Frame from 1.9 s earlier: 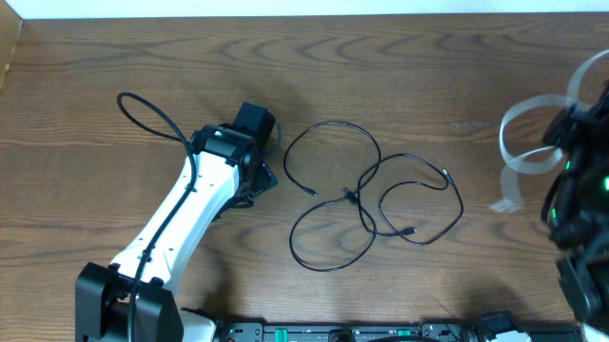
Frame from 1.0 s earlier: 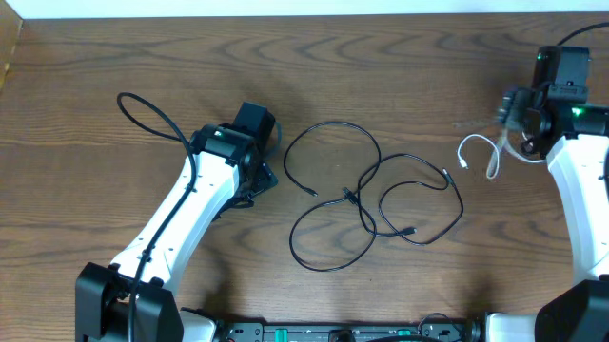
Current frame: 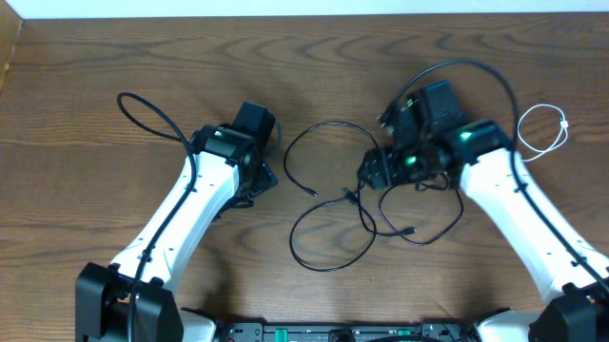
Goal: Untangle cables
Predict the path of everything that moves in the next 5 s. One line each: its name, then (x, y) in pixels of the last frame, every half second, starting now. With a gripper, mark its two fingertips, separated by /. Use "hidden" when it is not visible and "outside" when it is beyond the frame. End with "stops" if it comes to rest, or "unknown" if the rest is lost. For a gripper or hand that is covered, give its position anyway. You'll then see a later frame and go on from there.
robot's right gripper: (360, 175)/(390, 170) (324, 253)/(349, 232) (321, 281)/(336, 254) (318, 285)/(339, 248) (318, 285)/(339, 248) (318, 285)/(339, 248) (318, 280)/(342, 244) (323, 273)/(339, 250) (331, 263)/(332, 260) (333, 268)/(333, 268) (331, 277)/(332, 276)

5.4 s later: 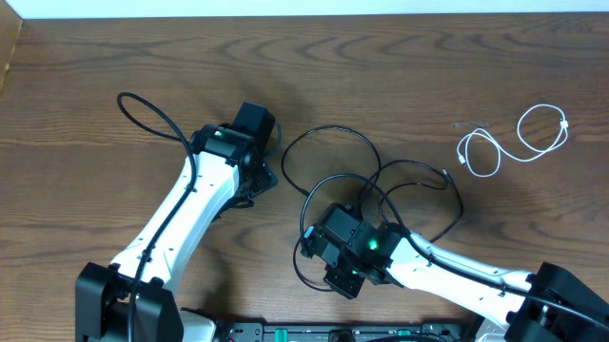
black cable with large USB plug: (332, 207) (332, 207) (332, 208) (332, 208) (332, 208) (332, 206) (336, 203) (341, 201) stops
robot's right gripper: (331, 277)/(331, 277) (331, 277)/(331, 277) (325, 288)/(338, 264) (323, 300)/(339, 263) (333, 306)/(350, 266) (338, 297)/(347, 274) (343, 285)/(343, 285) (338, 296)/(347, 274) (333, 305)/(350, 265) (337, 295)/(348, 272) (343, 283)/(343, 283)

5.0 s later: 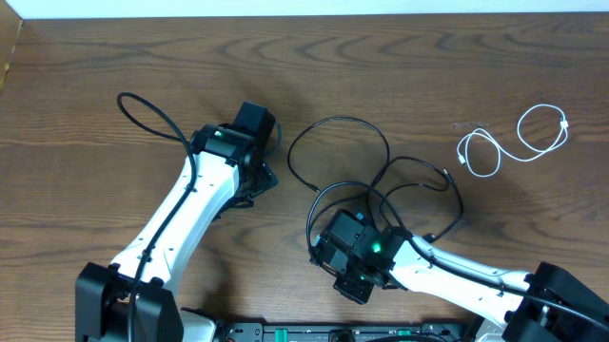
black cable with large USB plug: (343, 199) (343, 199) (343, 199) (343, 199) (343, 199) (342, 199) (337, 196) (328, 192) stops
black cable with small plugs: (415, 202) (415, 202) (415, 202) (415, 202) (415, 202) (415, 202) (412, 203) (403, 207) stops
robot's left gripper: (214, 207)/(255, 184) (214, 207)/(255, 184) (214, 207)/(255, 184) (237, 199)/(280, 181) (295, 202)/(339, 199) (324, 213)/(363, 223) (308, 216)/(322, 220) (249, 209)/(264, 209) (217, 213)/(232, 211) (284, 213)/(298, 213) (320, 199)/(334, 202)
robot's right gripper: (343, 283)/(343, 283) (341, 282)/(341, 282) (329, 299)/(349, 260) (347, 214)/(385, 191) (388, 199)/(434, 197) (414, 202)/(458, 215) (387, 215)/(422, 233) (353, 228)/(387, 236) (342, 236)/(378, 241) (392, 209)/(438, 218) (409, 220)/(454, 230)

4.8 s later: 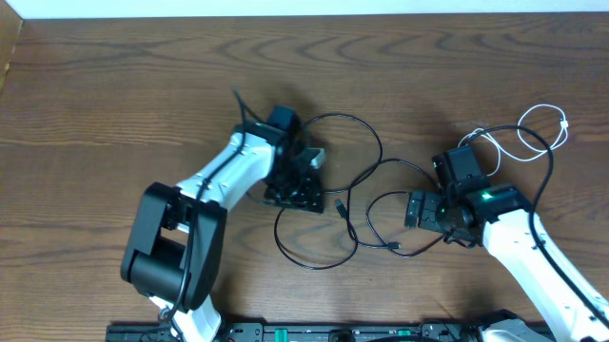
black cable with large USB plug: (327, 191) (327, 191) (327, 191) (327, 187) (319, 178) (302, 169) (278, 172) (285, 175) stops
black cable with small plugs: (400, 208) (400, 208) (400, 208) (398, 207) (389, 203) (372, 200) (341, 206) stops
robot's left gripper: (309, 208)/(323, 210) (324, 194)/(339, 198) (324, 187)/(341, 193) (309, 186)/(321, 190) (289, 186)/(305, 188) (223, 197)/(239, 193) (204, 205)/(216, 199) (226, 180)/(227, 179) (225, 182)/(229, 180) (268, 174)/(282, 173) (272, 189)/(287, 188)
robot's right gripper: (411, 214)/(456, 226) (420, 224)/(436, 227) (421, 222)/(421, 222) (378, 211)/(380, 211) (364, 201)/(385, 205) (321, 198)/(340, 197) (291, 235)/(308, 224) (297, 236)/(324, 216) (346, 206)/(385, 206) (340, 215)/(379, 221) (333, 204)/(362, 207)

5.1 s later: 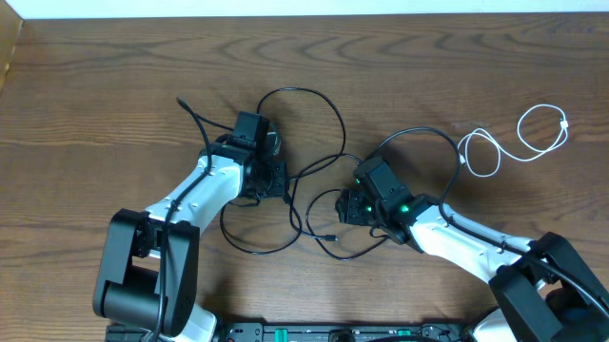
black cable with large USB plug: (285, 175) (285, 175) (285, 175) (285, 176) (281, 186) (277, 194) stops
robot's left gripper: (272, 187)/(288, 186) (271, 186)/(288, 186) (256, 176)/(274, 176) (254, 177)/(273, 178) (248, 204)/(264, 202) (245, 218)/(264, 216) (272, 196)/(291, 200) (270, 203)/(289, 210) (274, 206)/(286, 212) (279, 205)/(284, 208) (282, 202)/(289, 205)
robot's right gripper: (337, 205)/(358, 208) (339, 208)/(355, 210) (329, 211)/(353, 214) (326, 218)/(354, 219) (338, 200)/(379, 203) (335, 200)/(372, 205) (329, 197)/(368, 202) (331, 187)/(354, 199) (334, 186)/(357, 198) (335, 186)/(356, 197) (330, 180)/(353, 193)

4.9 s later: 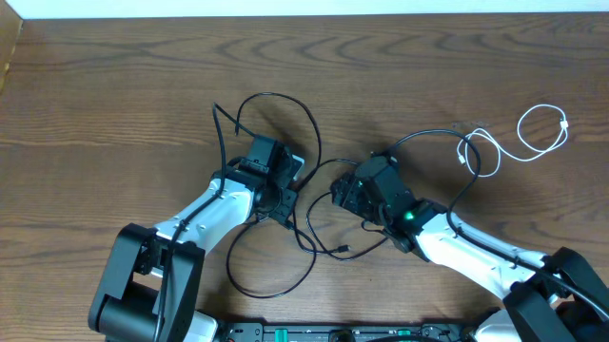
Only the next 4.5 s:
black cable with large USB plug: (276, 196) (273, 195) (269, 194) (256, 200) (203, 231) (190, 242) (225, 226) (234, 219) stops
black cable with small plugs: (342, 211) (340, 207) (342, 202) (350, 197) (371, 200) (383, 201) (383, 202) (383, 202) (383, 202) (378, 198)
robot's left gripper: (281, 201)/(290, 206) (281, 201)/(283, 201) (271, 207)/(272, 207) (250, 163)/(252, 163) (149, 176)/(152, 176) (199, 175)/(201, 174) (292, 189)/(293, 189) (274, 201)/(286, 200) (256, 206)/(295, 201) (256, 206)/(295, 201)
robot's right gripper: (332, 183)/(355, 195) (322, 174)/(346, 187) (333, 183)/(333, 183) (352, 185)/(352, 185) (386, 189)/(386, 189) (389, 188)/(389, 188) (388, 189)/(388, 189) (381, 188)/(389, 191) (363, 182)/(401, 194) (377, 196)/(377, 196)

